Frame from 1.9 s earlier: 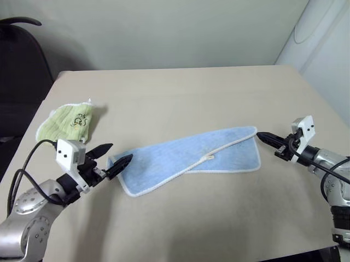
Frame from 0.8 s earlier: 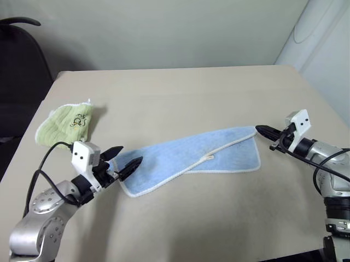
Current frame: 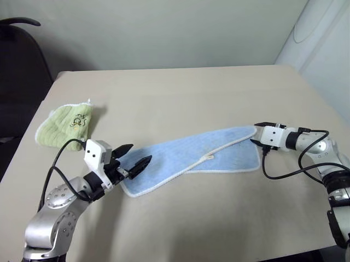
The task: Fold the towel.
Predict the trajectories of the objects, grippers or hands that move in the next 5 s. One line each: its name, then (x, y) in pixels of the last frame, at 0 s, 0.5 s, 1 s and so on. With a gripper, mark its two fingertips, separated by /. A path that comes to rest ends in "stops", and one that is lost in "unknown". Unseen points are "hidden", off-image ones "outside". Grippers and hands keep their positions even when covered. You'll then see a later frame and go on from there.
blue towel: (185, 158) (185, 158) (184, 158) (183, 158) (184, 157) (187, 151) (193, 140) (199, 130) (198, 142) (196, 143) (195, 143)
left gripper: (133, 145)/(152, 156) (133, 146)/(151, 157) (134, 165)/(142, 185) (135, 184)/(132, 213) (135, 186)/(134, 195) (134, 178)/(134, 181) (133, 163)/(133, 165) (132, 147)/(133, 149) (134, 161)/(135, 163) (132, 148)/(133, 150) (127, 139)/(133, 144)
right gripper: (250, 140)/(254, 124) (249, 134)/(249, 129) (247, 134)/(247, 130) (244, 135)/(244, 132) (247, 136)/(247, 134) (253, 138)/(253, 136) (263, 142)/(263, 139) (273, 145)/(273, 143) (266, 150)/(268, 147) (258, 132)/(259, 130) (253, 122)/(256, 112)

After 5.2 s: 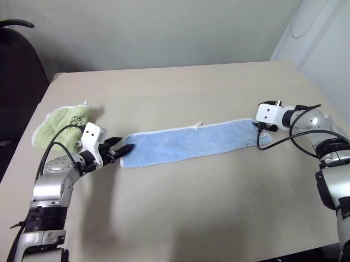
blue towel: (195, 143) (195, 143) (195, 143) (192, 143) (195, 142) (203, 141) (210, 140) stops
left gripper: (122, 138)/(135, 145) (116, 114)/(137, 122) (150, 119)/(167, 130) (154, 119)/(172, 130) (155, 119)/(173, 130) (155, 119)/(173, 130) (156, 118)/(174, 129) (158, 118)/(176, 128) (154, 123)/(172, 131) (150, 138)/(164, 142) (162, 158)/(164, 159)
right gripper: (252, 123)/(259, 105) (264, 122)/(262, 117) (266, 150)/(259, 137) (255, 141)/(248, 123) (249, 136)/(243, 122) (244, 135)/(241, 126) (238, 133)/(240, 131) (222, 140)/(226, 136) (227, 133)/(235, 125) (231, 132)/(232, 131) (233, 110)/(234, 109)

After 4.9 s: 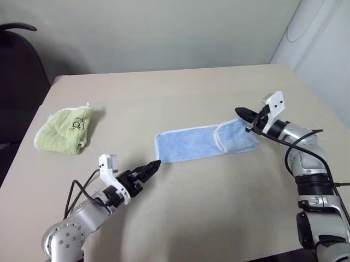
blue towel: (208, 140) (203, 140) (198, 140) (192, 140) (204, 137) (214, 138) (218, 139) (221, 138) (219, 140) (216, 139) (213, 138)
left gripper: (159, 160)/(161, 161) (157, 154)/(158, 155) (150, 148)/(152, 150) (143, 143)/(145, 145) (182, 126)/(184, 128) (228, 138)/(232, 141) (229, 124)/(246, 132) (208, 122)/(212, 127) (205, 137)/(209, 141) (176, 134)/(181, 138) (154, 142)/(160, 145)
right gripper: (235, 110)/(236, 108) (234, 110)/(235, 108) (236, 110)/(237, 108) (237, 109)/(238, 108) (241, 107)/(242, 105) (261, 99)/(263, 97) (261, 102)/(262, 100) (224, 120)/(225, 118) (225, 137)/(226, 135) (230, 135)/(229, 132) (226, 137)/(224, 132)

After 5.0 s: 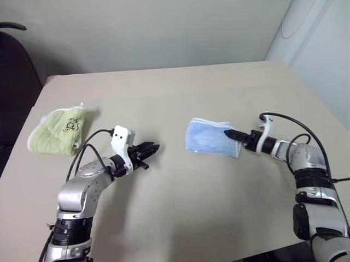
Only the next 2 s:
blue towel: (213, 138) (212, 138) (241, 131) (311, 131) (314, 134)
left gripper: (154, 142)/(160, 145) (158, 143)/(164, 146) (161, 145)/(166, 147) (165, 144)/(171, 146) (164, 147)/(170, 150)
right gripper: (226, 137)/(224, 132) (220, 139)/(217, 135) (249, 130)/(247, 127) (317, 136)/(318, 130) (317, 139)/(318, 130)

